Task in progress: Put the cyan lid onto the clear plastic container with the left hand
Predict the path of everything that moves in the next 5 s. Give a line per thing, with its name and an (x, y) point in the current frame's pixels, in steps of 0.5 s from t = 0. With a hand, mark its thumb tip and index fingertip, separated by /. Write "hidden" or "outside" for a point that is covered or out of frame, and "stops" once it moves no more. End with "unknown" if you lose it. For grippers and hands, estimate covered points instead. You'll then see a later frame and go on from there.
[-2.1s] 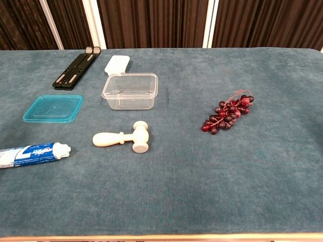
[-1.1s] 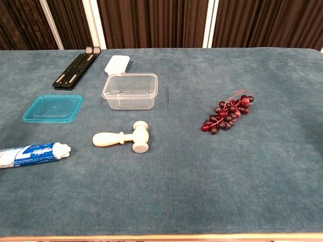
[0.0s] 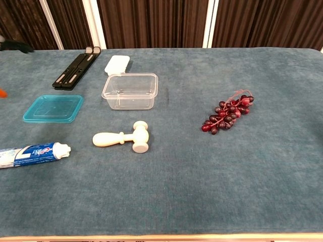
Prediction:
cyan plastic lid: (54, 108) (54, 108) (54, 108) (54, 108) (54, 109) (53, 108) (50, 107) (47, 101) (48, 87) (77, 65) (106, 68)
left robot hand: (6, 96)/(27, 52) (32, 116)/(56, 79) (40, 123)/(63, 87) (44, 126)/(66, 92) (46, 126)/(66, 94) (46, 126)/(65, 95) (43, 124)/(61, 93) (39, 117)/(59, 87) (40, 103)/(60, 73) (70, 81)/(86, 51) (101, 83)/(114, 55)

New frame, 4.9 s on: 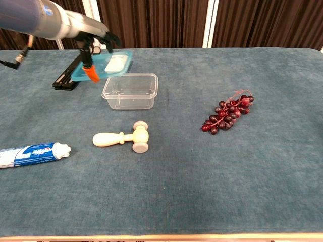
cyan plastic lid: (102, 66) (120, 77) (126, 77) (130, 80) (129, 81) (128, 83) stops
left robot hand: (97, 81)/(111, 52) (116, 91)/(127, 65) (122, 92)/(134, 64) (125, 95)/(137, 66) (125, 97)/(137, 68) (124, 98)/(135, 69) (126, 99)/(136, 70) (126, 97)/(135, 69) (128, 97)/(135, 69) (129, 97)/(134, 74) (130, 96)/(132, 78)

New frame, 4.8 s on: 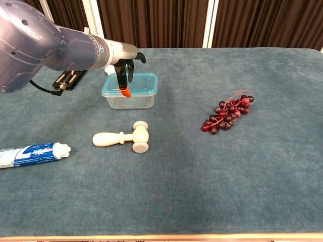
left robot hand: (130, 96)/(130, 82) (130, 96)/(135, 73) (132, 84)/(137, 64) (128, 63)/(127, 58) (119, 64)/(114, 62) (115, 70)/(109, 68) (118, 74)/(113, 72) (120, 77)/(114, 75) (121, 78)/(115, 76) (123, 77)/(117, 75) (121, 78)/(115, 76)

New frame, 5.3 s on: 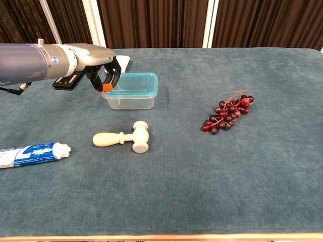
left robot hand: (112, 86)/(105, 84) (117, 90)/(110, 88) (118, 91)/(111, 89) (119, 90)/(112, 88) (143, 71)/(136, 69) (152, 86)/(146, 84) (151, 90)/(144, 87) (151, 93)/(144, 90) (151, 95)/(144, 93) (151, 97)/(144, 94) (149, 95)/(142, 92)

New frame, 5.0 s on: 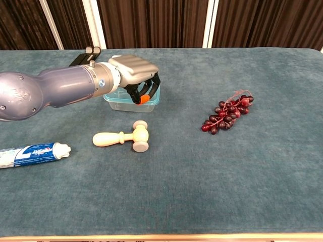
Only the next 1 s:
left robot hand: (149, 97)/(142, 94) (146, 67)/(144, 64) (59, 39)/(57, 26)

